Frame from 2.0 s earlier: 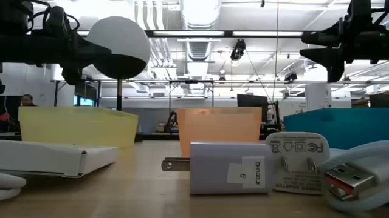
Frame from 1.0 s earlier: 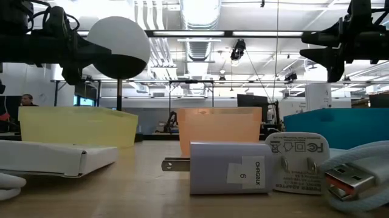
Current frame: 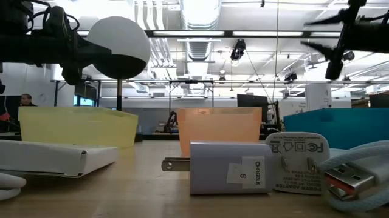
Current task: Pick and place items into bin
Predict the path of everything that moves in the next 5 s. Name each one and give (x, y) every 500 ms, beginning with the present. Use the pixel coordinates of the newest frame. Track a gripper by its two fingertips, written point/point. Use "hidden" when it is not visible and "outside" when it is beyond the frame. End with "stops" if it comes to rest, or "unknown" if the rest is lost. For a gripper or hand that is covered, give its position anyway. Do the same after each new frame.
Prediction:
robot's left gripper: (112, 59)/(112, 59) (107, 27)/(107, 27) (102, 27)/(102, 27) (54, 18)/(54, 18) outside outside outside outside outside outside outside
robot's right gripper: (301, 23)/(297, 37) (259, 14)/(262, 33) (220, 22)/(235, 45) (245, 59)/(250, 79) (191, 65)/(181, 76) (100, 77)/(117, 93) (92, 94)/(115, 113) (78, 105)/(123, 139) (79, 99)/(116, 129) (89, 127)/(97, 133) (79, 142)/(90, 149)

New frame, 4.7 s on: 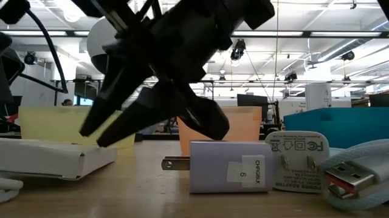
flat white cardboard box: (50, 158) (46, 158) (43, 143) (40, 126) (119, 53) (205, 67) hidden hidden hidden hidden hidden
robot's left gripper: outside outside/(12, 130) (27, 152)/(49, 124) (41, 109)/(44, 104) (143, 51)/(144, 45) (204, 63)/(205, 60) (196, 1)/outside outside outside outside outside
robot's right gripper: (81, 138)/(91, 145) (80, 155)/(92, 162) (87, 166)/(98, 172) (79, 86)/(90, 96) (202, 17)/(207, 21) (272, 19)/(277, 21) (274, 10)/(278, 12) outside outside outside outside

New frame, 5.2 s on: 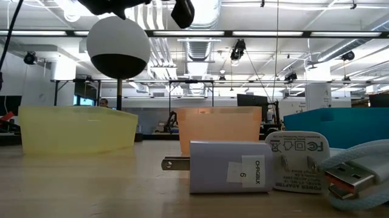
flat white cardboard box: hidden hidden (228, 0) (298, 29) (335, 81) (340, 111) hidden hidden hidden hidden hidden
robot's left gripper: outside outside outside (198, 43)/(200, 18) (197, 42)/(200, 15) (207, 16)/outside (208, 17)/outside (208, 13)/outside (207, 15)/outside (202, 2)/outside (205, 21)/(205, 20)
robot's right gripper: outside outside outside (305, 22)/(306, 22) (338, 71)/(339, 72) (335, 106)/(336, 106) (331, 113)/(347, 118) (348, 118)/(358, 121) (303, 80)/(306, 83) (358, 101)/(362, 106) (348, 111)/(348, 111)

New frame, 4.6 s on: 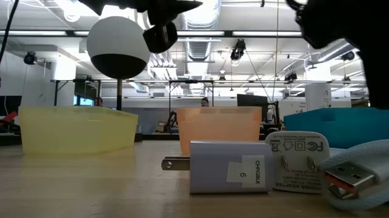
flat white cardboard box: (322, 159) (322, 159) (322, 159) (312, 158) (301, 158) (292, 159) (291, 159) (288, 152) (246, 106) (281, 153) (291, 159)
lavender charger block: (227, 167) (227, 167) (227, 167) (214, 167) (198, 167) (175, 168) (168, 168) (155, 169) (140, 170) stops
green and white power adapter: (295, 162) (295, 162) (295, 162) (283, 162) (269, 163) (256, 164) (253, 165) (247, 166) (241, 168) stops
robot's left gripper: (200, 2)/outside (206, 15)/(206, 15) (215, 73)/(215, 73) (262, 120)/(262, 120) (256, 140)/(256, 140) (238, 137)/(238, 137) (217, 150)/(217, 150) (216, 166)/(216, 166) (228, 157)/(228, 157) (229, 155)/(229, 155) (237, 148)/(237, 148)
robot's right gripper: (382, 110)/(386, 113) (345, 112)/(345, 112) (362, 141)/(362, 141) (378, 161)/(378, 161) (338, 149)/(338, 149) (315, 139)/(316, 139) (315, 159)/(315, 159) (302, 162)/(302, 162) (237, 76)/(237, 76) (249, 77)/(250, 78) (378, 124)/(385, 128)

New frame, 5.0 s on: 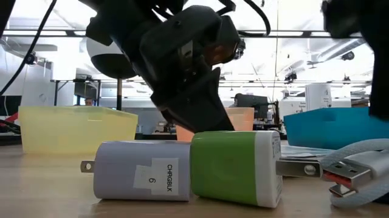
flat white cardboard box: (291, 159) (291, 159) (290, 159) (289, 159) (288, 159) (295, 147) (244, 120) (243, 120) (255, 120) (268, 121) (319, 66)
robot's left gripper: (237, 148)/(237, 148) (232, 153)/(232, 153) (222, 165)/(222, 165) (224, 164)/(224, 164) (230, 160)/(230, 160) (224, 165)/(224, 165) (228, 161)/(228, 161) (228, 161)/(228, 161) (230, 161)/(230, 161) (234, 149)/(234, 149) (213, 117)/(213, 117)
robot's right gripper: (378, 124)/(385, 128) (340, 162)/(349, 165) (353, 127)/(361, 131) (330, 150)/(338, 152) (318, 167)/(326, 170) (298, 138)/(305, 142) (245, 83)/(252, 90) (241, 79)/(249, 87) (234, 72)/(259, 96) (250, 116)/(270, 130) (320, 71)/(323, 74)

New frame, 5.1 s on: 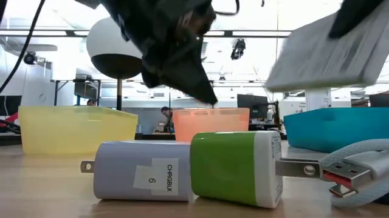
flat white cardboard box: (333, 50) (348, 50) (353, 102) (350, 104) (347, 107) (353, 116) hidden hidden hidden hidden hidden
robot's left gripper: (213, 102)/(213, 102) (216, 68)/(216, 68) (214, 66)/(214, 66) (216, 68)/(216, 68) (219, 68)/(219, 68) (226, 62)/(226, 62) (223, 65)/(223, 65) (214, 67)/(214, 67) (118, 83)/(111, 79) (107, 70)/(92, 61) (114, 61)/(98, 52)
robot's right gripper: (335, 46)/(339, 49) (348, 50)/(351, 51) (330, 107)/(333, 108) (313, 110)/(317, 113) (316, 113)/(320, 116) (333, 125)/(352, 131) (345, 70)/(348, 77) outside (324, 30)/(292, 71) (198, 122)/(228, 134) outside/(248, 195)

